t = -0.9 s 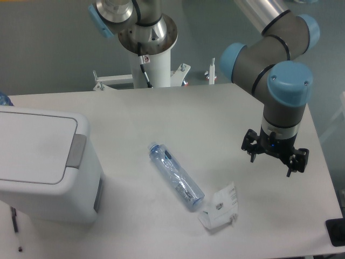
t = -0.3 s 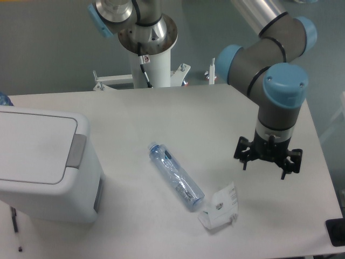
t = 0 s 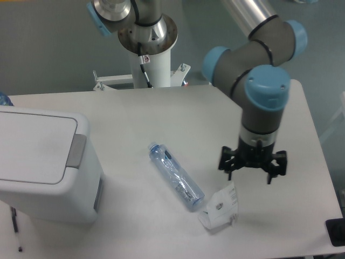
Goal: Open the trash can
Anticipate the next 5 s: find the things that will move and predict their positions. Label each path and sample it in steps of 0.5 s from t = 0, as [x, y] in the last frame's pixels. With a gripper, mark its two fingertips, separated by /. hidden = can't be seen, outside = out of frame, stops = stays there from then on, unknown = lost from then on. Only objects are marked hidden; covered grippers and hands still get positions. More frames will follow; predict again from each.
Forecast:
gripper: [267, 182]/[231, 179] [222, 185]/[184, 187] [173, 180]/[131, 179] [131, 170]/[86, 164] [124, 163]/[81, 157] [125, 162]/[83, 156] [124, 162]/[83, 157] [123, 162]/[82, 157] [144, 164]/[104, 160] [206, 171]/[166, 171] [253, 182]/[217, 180]

